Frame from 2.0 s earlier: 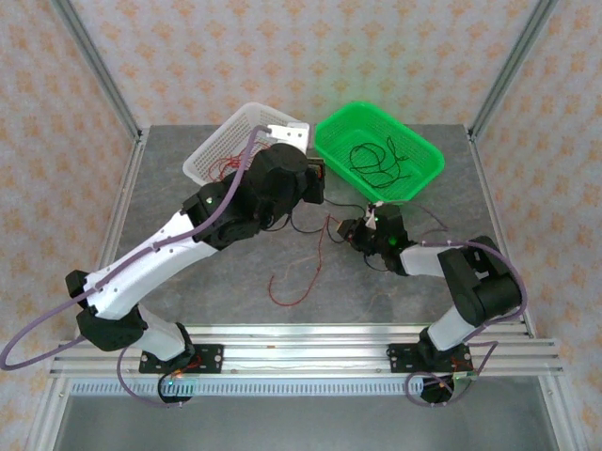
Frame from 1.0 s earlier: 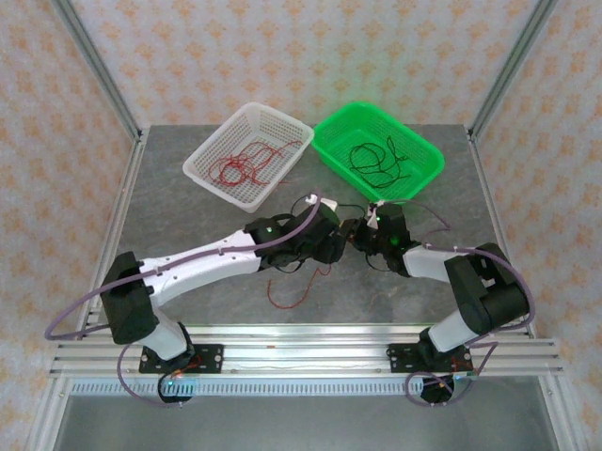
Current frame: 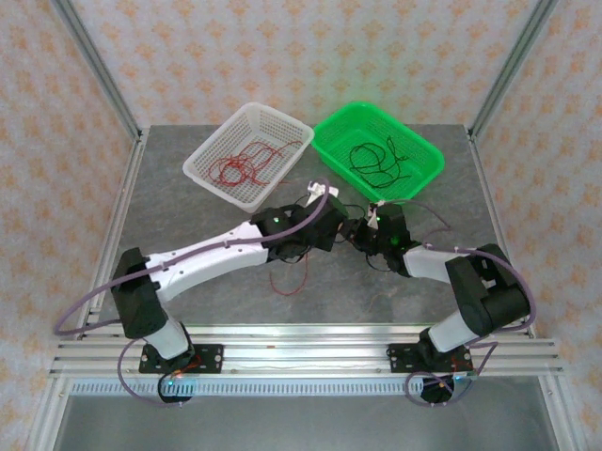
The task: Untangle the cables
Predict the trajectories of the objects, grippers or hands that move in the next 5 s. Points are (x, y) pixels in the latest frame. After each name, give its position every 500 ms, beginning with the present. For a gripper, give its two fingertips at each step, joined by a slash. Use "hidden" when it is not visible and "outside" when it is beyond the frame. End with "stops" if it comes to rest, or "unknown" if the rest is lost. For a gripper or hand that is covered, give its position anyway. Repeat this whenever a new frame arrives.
red cable: (299, 260) (279, 212) (259, 163) (250, 134) (252, 143) (247, 156) (244, 156) stops
robot's left gripper: (321, 223)/(321, 223) (305, 175)/(305, 175) (268, 99)/(268, 99) (230, 59)/(230, 59) (234, 77)/(234, 77) (252, 134)/(252, 134) (246, 153)/(264, 149) (231, 132)/(256, 127) (212, 143)/(238, 136) (210, 158)/(236, 151) (206, 171)/(232, 164)
robot's right gripper: (340, 228)/(343, 231) (342, 231)/(346, 234) (346, 227)/(350, 231) (351, 225)/(355, 229) (355, 227)/(360, 231) (351, 234)/(357, 238) (349, 241)/(356, 246) (353, 241)/(365, 252) (356, 224)/(372, 239) (350, 225)/(361, 234) (355, 226)/(357, 228)

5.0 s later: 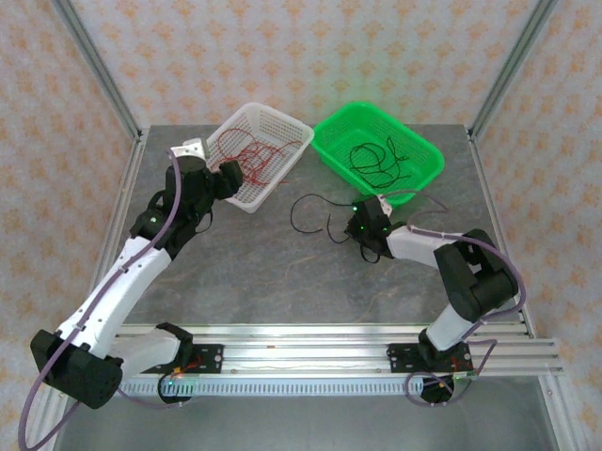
black cable: (327, 218) (325, 210) (358, 175) (383, 111) (400, 82) (380, 117) (367, 139) (364, 155) stops
robot's left gripper: (206, 171)/(232, 164) (210, 188)/(234, 182) (205, 192)/(229, 186) (202, 196)/(226, 190) (201, 196)/(225, 190) (198, 195)/(222, 189) (196, 195)/(221, 188) (196, 196)/(220, 189) (195, 196)/(220, 189) (190, 196)/(217, 188) (158, 202)/(193, 186)
robot's right gripper: (354, 226)/(358, 228) (354, 210)/(354, 210) (369, 155)/(369, 155) (404, 88)/(404, 88) (424, 50)/(424, 50) (393, 83)/(393, 83) (374, 110)/(374, 110) (379, 163)/(379, 163) (381, 159)/(389, 161) (378, 148)/(399, 153) (393, 152)/(427, 162)

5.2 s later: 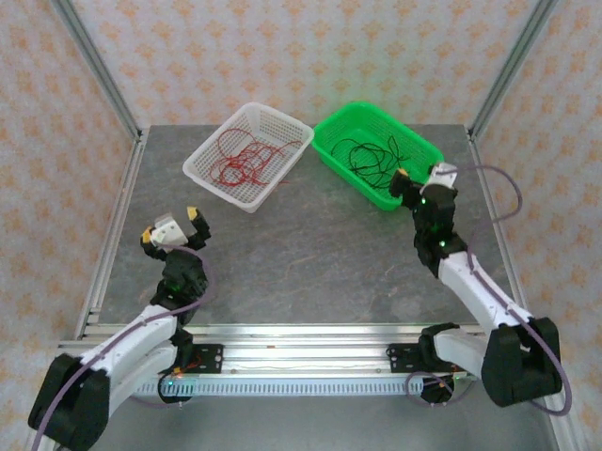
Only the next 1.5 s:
robot's left gripper: (152, 226)/(186, 209) (159, 234)/(192, 222) (159, 211)/(193, 200) (161, 213)/(195, 202)
robot's right gripper: (404, 172)/(438, 182) (409, 196)/(443, 204) (418, 199)/(452, 209) (418, 214)/(449, 223)

